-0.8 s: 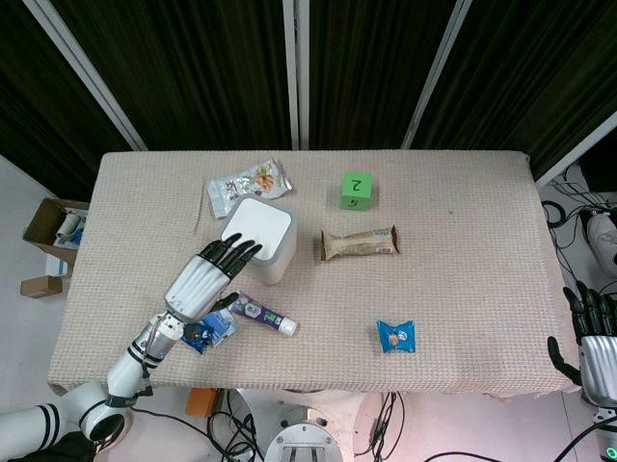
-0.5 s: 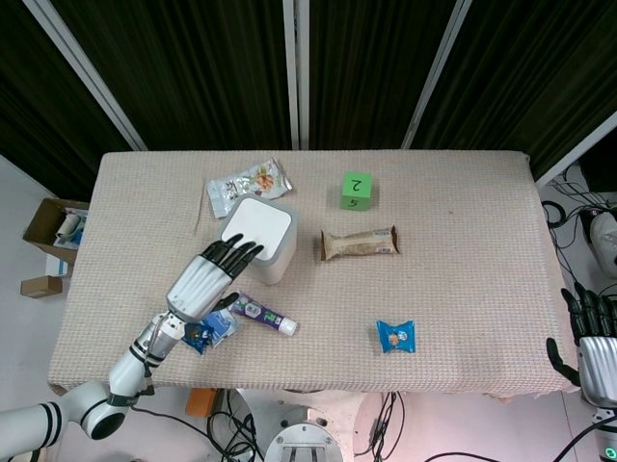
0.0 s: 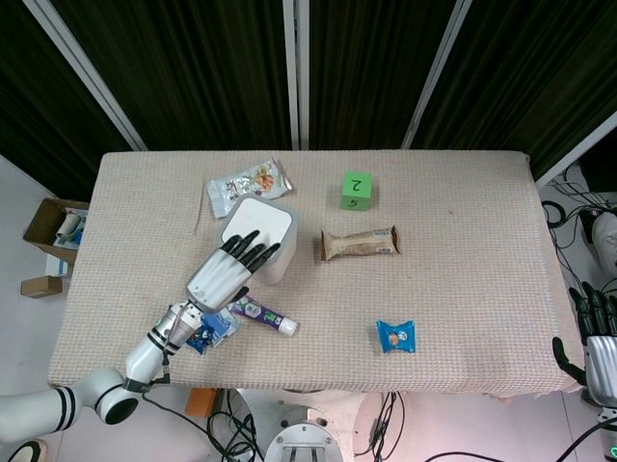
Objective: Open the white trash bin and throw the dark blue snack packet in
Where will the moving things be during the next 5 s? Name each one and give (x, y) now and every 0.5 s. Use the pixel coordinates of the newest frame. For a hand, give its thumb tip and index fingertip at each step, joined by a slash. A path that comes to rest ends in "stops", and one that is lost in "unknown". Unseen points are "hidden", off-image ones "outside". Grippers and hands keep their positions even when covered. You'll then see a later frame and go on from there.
white trash bin lid: (257, 227) (257, 227) (268, 199) stops
dark blue snack packet: (187, 330) (187, 330) (187, 330) (187, 330) (184, 331) (182, 324) (203, 279) (251, 239) (266, 238) (257, 244) (257, 244)
left robot hand: (248, 289)/(280, 244) (246, 285)/(278, 240) (186, 308)/(204, 256) (174, 352)/(193, 304) (175, 345)/(189, 309) (175, 332)/(184, 307) (196, 288)/(203, 262) (243, 247)/(253, 215) (249, 237)/(263, 193) (194, 272)/(193, 216) (143, 330)/(123, 271)
right robot hand: (556, 338)/(571, 289) (557, 338)/(573, 289) (564, 339)/(580, 289) (553, 339)/(568, 289) (554, 339)/(568, 290) (555, 340)/(568, 290) (550, 340)/(563, 290) (550, 341)/(562, 291) (552, 342)/(565, 292) (546, 343)/(558, 292) (540, 342)/(551, 291)

